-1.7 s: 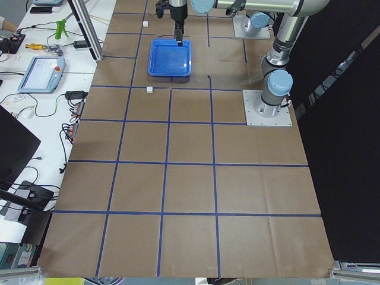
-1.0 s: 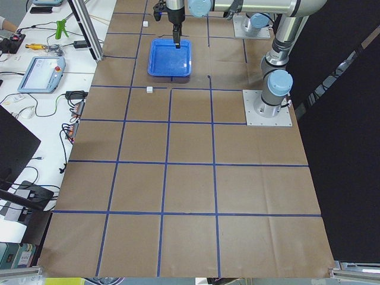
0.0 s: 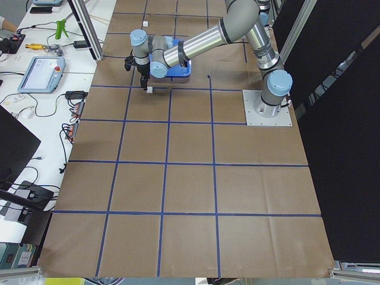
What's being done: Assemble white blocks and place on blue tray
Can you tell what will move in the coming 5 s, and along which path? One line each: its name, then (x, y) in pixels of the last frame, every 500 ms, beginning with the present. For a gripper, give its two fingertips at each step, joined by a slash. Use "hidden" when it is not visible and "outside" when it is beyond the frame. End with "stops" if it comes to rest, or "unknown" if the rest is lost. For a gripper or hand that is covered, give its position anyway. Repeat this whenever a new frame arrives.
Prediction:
small white block: (150, 90) (150, 90) (150, 90) (152, 83) (155, 72) (161, 64) (169, 57) (172, 58) (173, 60) stops
right gripper: (145, 90)/(146, 84) (147, 92)/(147, 86) (148, 93)/(149, 88) (150, 86)/(152, 82) (153, 75)/(156, 71) (159, 65)/(163, 62) (167, 57)/(173, 55) (168, 58)/(176, 57) (169, 61)/(177, 60) (171, 44)/(184, 44) (172, 27)/(189, 27)
left gripper: outside outside outside outside outside outside (137, 12)/(150, 12) (139, 17)/(152, 17) (141, 21)/(154, 21) (142, 23)/(151, 23) (143, 23)/(149, 23)

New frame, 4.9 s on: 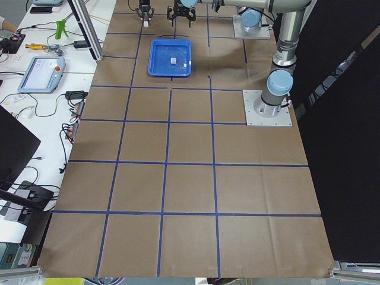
small white block: (145, 24) (146, 22) (146, 19) (148, 22) (154, 36) (160, 47) (165, 51) (171, 55) (174, 57) stops
right gripper: (172, 26)/(190, 27) (174, 31)/(186, 29) (176, 36)/(183, 32) (178, 40)/(180, 34) stops
left gripper: (143, 23)/(149, 23) (143, 21)/(149, 21) (143, 18)/(149, 18) (145, 21)/(151, 21) (151, 34)/(157, 35) (157, 46)/(163, 47) (162, 50)/(169, 51) (168, 54)/(174, 55) (171, 56)/(177, 57) stops

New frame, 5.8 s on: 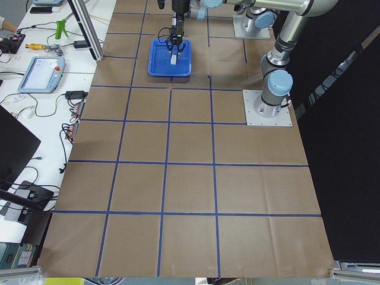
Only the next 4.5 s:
left gripper: (171, 56)/(178, 57) (171, 56)/(178, 57) (171, 56)/(178, 57) (171, 56)/(178, 57) (169, 56)/(179, 56) (168, 52)/(180, 53) (170, 40)/(180, 40) (172, 27)/(181, 28) (173, 17)/(182, 18) outside

